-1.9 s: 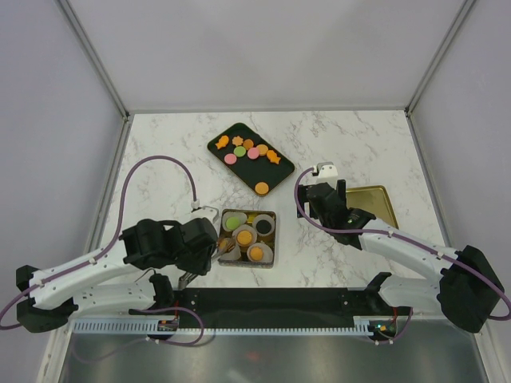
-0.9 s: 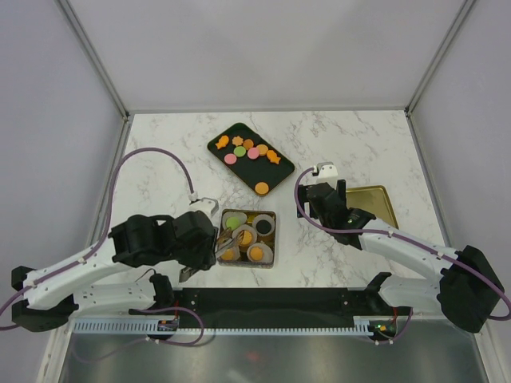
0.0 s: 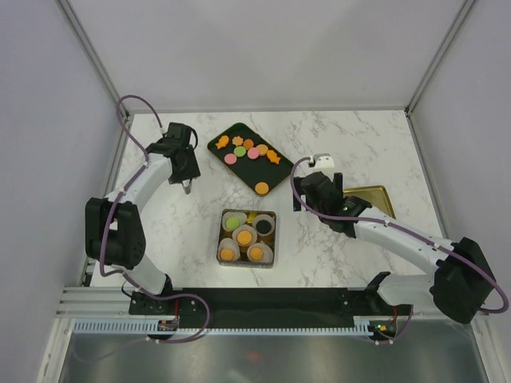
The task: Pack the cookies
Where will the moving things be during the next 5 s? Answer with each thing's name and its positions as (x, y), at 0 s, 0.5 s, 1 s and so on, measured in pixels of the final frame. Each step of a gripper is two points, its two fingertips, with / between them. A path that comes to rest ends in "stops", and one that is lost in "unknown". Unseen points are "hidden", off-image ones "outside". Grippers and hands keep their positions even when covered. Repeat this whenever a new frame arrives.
metal tongs: (184, 165) (191, 180) (192, 184) stops
Santa tin lid with gold underside: (368, 211) (368, 211) (368, 211) (368, 211) (364, 213) (349, 212) (335, 211) (329, 209) (324, 207) stops
robot's left gripper: (180, 181)/(194, 177) (183, 189)/(202, 184) (178, 178)/(202, 171) (189, 168)/(214, 160) (210, 187)/(234, 186) (243, 207)/(268, 212) (282, 205)/(303, 210) (290, 208)/(310, 211) (295, 208)/(310, 209) (301, 204)/(307, 204) (302, 205)/(305, 205)
robot's right gripper: (299, 197)/(327, 194) (317, 195)/(344, 196) (328, 197)/(352, 199) (333, 206)/(351, 207) (337, 208)/(342, 208) (322, 204)/(322, 204) (307, 200)/(307, 200) (303, 197)/(303, 197) (301, 191)/(301, 191) (300, 188)/(300, 188) (300, 182)/(313, 188)

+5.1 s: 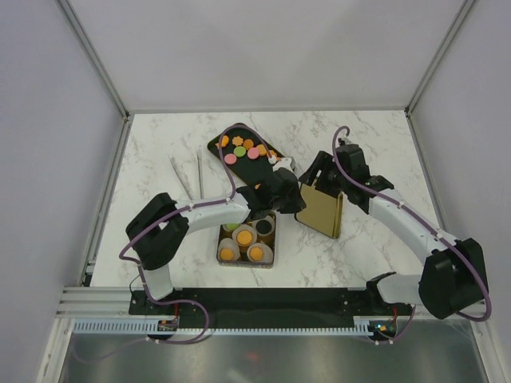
Santa tin lid with gold underside: (320, 207) (299, 188) (290, 182) (289, 185) (289, 187) (289, 187) (289, 186) (286, 189) (265, 202) (241, 217) (239, 224)
robot's left gripper: (301, 205)/(305, 205) (281, 188)/(283, 188) (271, 186)/(274, 185) (268, 191)/(271, 190) (269, 189)/(272, 188) (269, 185)/(272, 184) (264, 184)/(274, 183) (228, 143)/(251, 135) (197, 164)/(219, 158) (199, 212)/(220, 206) (201, 222)/(222, 215)
robot's right gripper: (301, 178)/(317, 186) (304, 187)/(327, 186) (276, 218)/(299, 203) (275, 212)/(293, 196) (272, 214)/(289, 198) (284, 202)/(289, 197) (284, 201)/(286, 198) (283, 204)/(286, 202) (255, 190)/(257, 189) (247, 219)/(248, 219) (249, 223)/(249, 224)

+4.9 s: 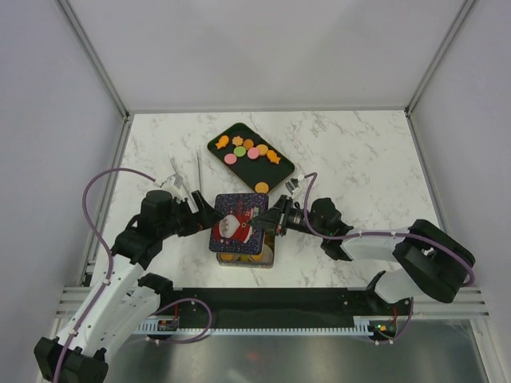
Santa tin lid with gold underside: (239, 223) (240, 231) (246, 233) (251, 233) (257, 233) (261, 234) (262, 235) (262, 235) (264, 235) (270, 236) (273, 236)
square cookie tin with paper cups: (247, 238) (248, 239) (251, 239) (259, 239) (267, 238) (273, 238) stops
robot's left gripper: (201, 222)/(221, 215) (206, 229)/(226, 222) (211, 232)/(231, 225) (214, 236)/(235, 230) (220, 233)/(241, 229) (226, 233)/(248, 231) (230, 232)/(252, 230) (233, 225)/(256, 225) (236, 224)/(259, 225) (243, 225)/(266, 227) (245, 225)/(268, 228)
robot's right gripper: (248, 222)/(249, 223) (250, 228)/(250, 230) (255, 230)/(256, 231) (263, 231)/(264, 235) (274, 225)/(275, 229) (288, 226)/(290, 230) (299, 222)/(306, 228) (298, 220)/(314, 227) (287, 225)/(305, 229) (282, 229)/(301, 233) (281, 231)/(301, 233)

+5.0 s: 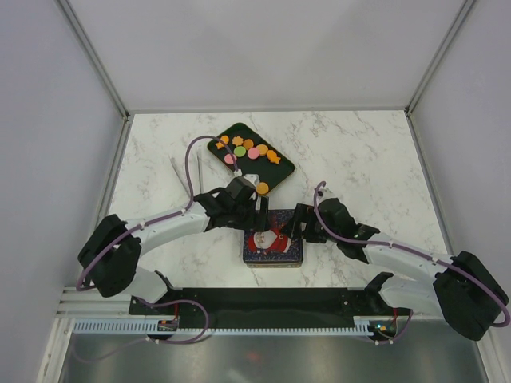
Santa tin lid with gold underside: (273, 236) (274, 236) (271, 235) (272, 235) (274, 236) (277, 235) (279, 234) (277, 234) (274, 235) (264, 242) (264, 243)
square cookie tin with paper cups: (274, 239) (274, 239) (271, 238) (272, 239) (274, 239) (277, 239) (279, 237) (277, 237) (274, 238) (264, 244) (264, 245)
robot's left gripper: (245, 225)/(268, 228) (246, 225)/(269, 228) (244, 224)/(268, 227) (241, 222)/(265, 226) (249, 219)/(273, 224) (253, 218)/(277, 223) (255, 218)/(279, 223) (253, 216)/(276, 221) (249, 217)/(274, 223) (240, 222)/(265, 229) (245, 219)/(269, 226)
robot's right gripper: (281, 231)/(300, 233) (280, 231)/(300, 233) (279, 231)/(297, 233) (274, 232)/(292, 234) (281, 234)/(302, 236) (291, 218)/(312, 223) (298, 214)/(311, 217) (297, 209)/(307, 213) (295, 214)/(303, 218) (284, 222)/(293, 226) (280, 230)/(297, 233)

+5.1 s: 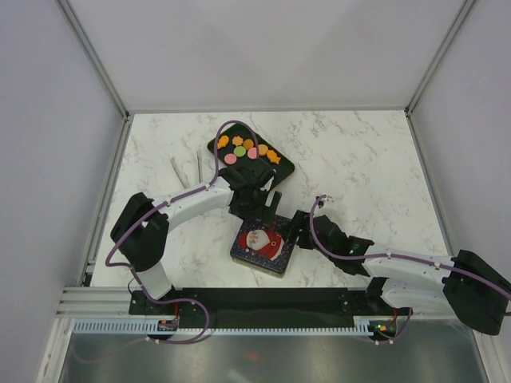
robot's left gripper: (246, 218)/(270, 226) (252, 217)/(276, 224) (253, 217)/(276, 224) (253, 216)/(276, 223) (254, 218)/(278, 223) (251, 216)/(275, 220) (250, 209)/(273, 211) (243, 208)/(267, 211) (240, 230)/(263, 232) (243, 228)/(266, 230) (236, 200)/(261, 202)
robot's right gripper: (280, 230)/(298, 233) (291, 221)/(308, 224) (297, 217)/(306, 219) (295, 219)/(307, 224) (298, 221)/(305, 226) (295, 220)/(303, 224) (296, 206)/(314, 212) (290, 245)/(308, 247) (280, 262)/(294, 262) (281, 259)/(291, 260) (289, 236)/(310, 236)

